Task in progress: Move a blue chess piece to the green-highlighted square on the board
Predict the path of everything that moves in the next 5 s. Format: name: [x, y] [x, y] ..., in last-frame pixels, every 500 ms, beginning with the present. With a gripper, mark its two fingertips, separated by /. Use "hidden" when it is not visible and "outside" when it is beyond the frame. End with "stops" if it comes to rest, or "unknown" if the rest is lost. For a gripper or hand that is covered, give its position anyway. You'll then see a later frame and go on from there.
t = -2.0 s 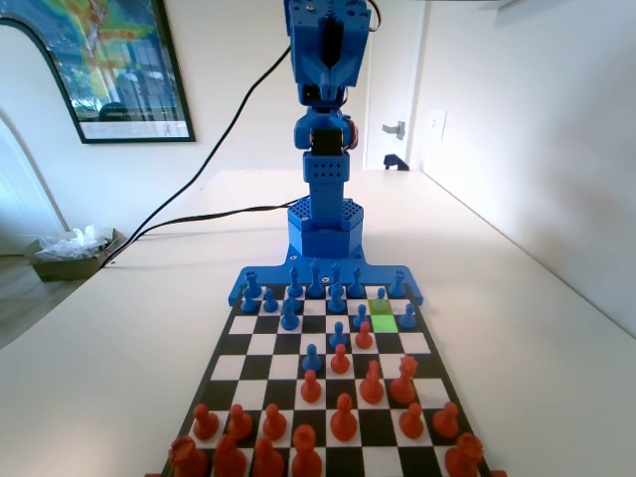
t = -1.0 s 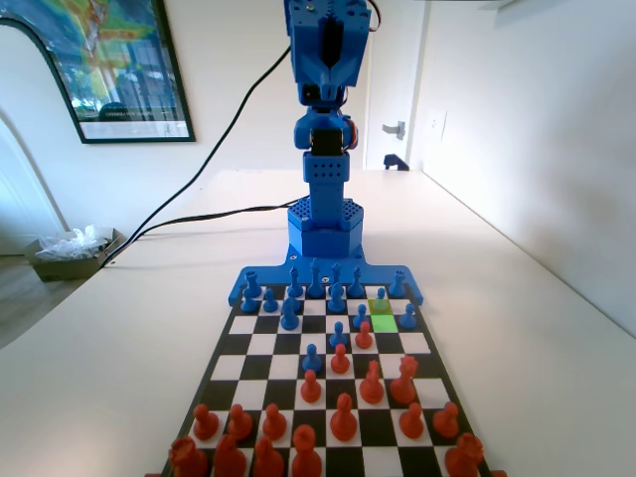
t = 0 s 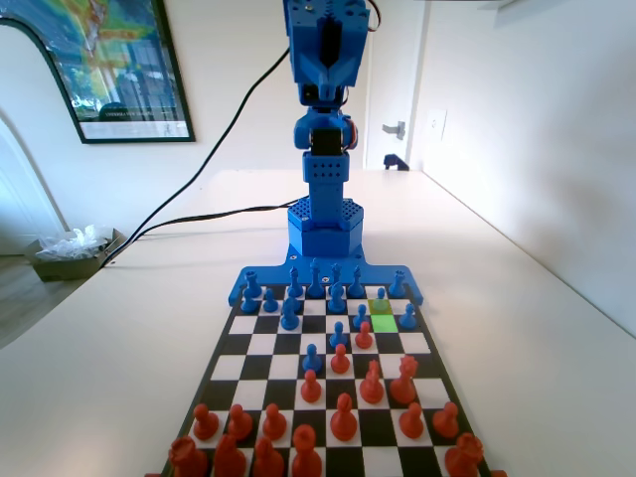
gripper: [318, 120]/[318, 120] [322, 128]/[322, 128] [333, 153]/[333, 153] [360, 225]/[365, 226] [367, 270]/[375, 271] [370, 289]/[378, 291] [373, 297]/[381, 299] [373, 306]/[382, 308] [369, 307]/[377, 309] [372, 310]/[380, 312] [372, 312]/[378, 313]

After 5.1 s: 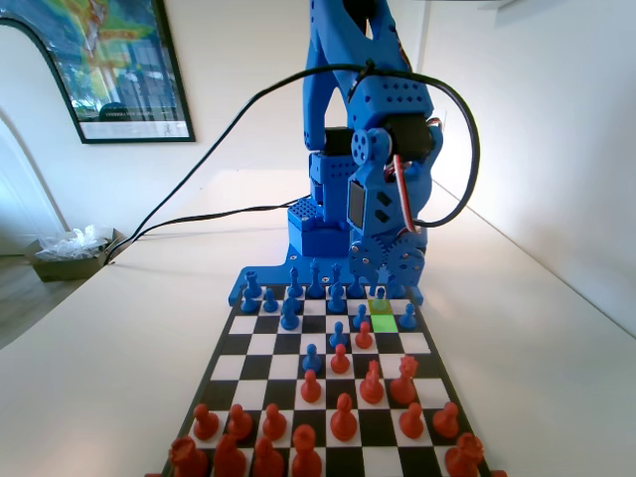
blue pawn: [381, 300] [381, 300] [399, 301] [384, 311] stops
gripper: [372, 312]/[376, 313] [371, 310]/[374, 311] [388, 317]/[391, 317] [375, 326]/[378, 326] [376, 328]/[378, 329] [375, 327]/[378, 328] [375, 329]/[382, 331] [373, 324]/[388, 329] [385, 303]/[400, 306] [395, 217]/[395, 217] [351, 116]/[351, 116]

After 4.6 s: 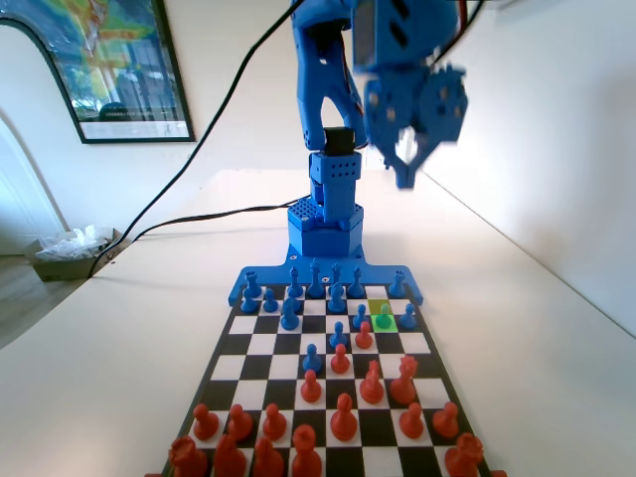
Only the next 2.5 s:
gripper: [390, 198]/[390, 198] [346, 103]/[346, 103] [332, 124]/[332, 124] [324, 120]/[324, 120] [318, 120]/[318, 120] [318, 120]/[318, 120]

